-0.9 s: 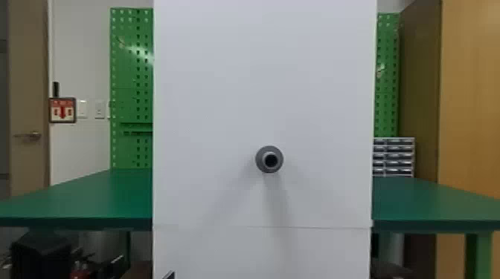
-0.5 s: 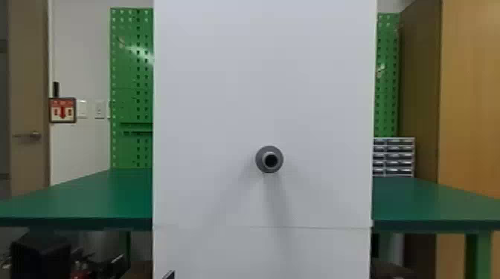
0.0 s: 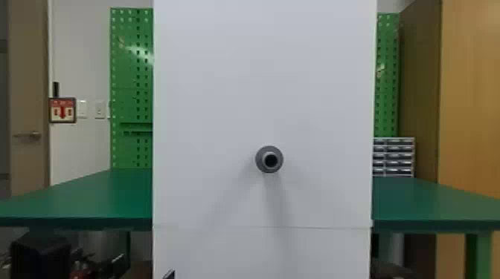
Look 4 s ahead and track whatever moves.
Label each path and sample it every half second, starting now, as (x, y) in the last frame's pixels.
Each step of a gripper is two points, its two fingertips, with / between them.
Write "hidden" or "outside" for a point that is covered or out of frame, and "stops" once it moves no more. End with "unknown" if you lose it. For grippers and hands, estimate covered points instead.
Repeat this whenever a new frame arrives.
gray five-spoke wheel: hidden hidden hidden hidden (280, 278) (276, 278) (262, 237) (262, 214) (267, 192)
left gripper: (122, 256)/(173, 272) (122, 256)/(173, 272) (122, 256)/(173, 272) (122, 256)/(173, 272) (123, 256)/(173, 273) (124, 257)/(174, 274) (129, 258)/(179, 275) (130, 260)/(180, 277) (134, 261)/(185, 278)
right gripper: outside outside outside outside outside (325, 278)/(341, 278) (311, 246)/(329, 238) (307, 221)/(328, 216) (311, 198)/(333, 194)

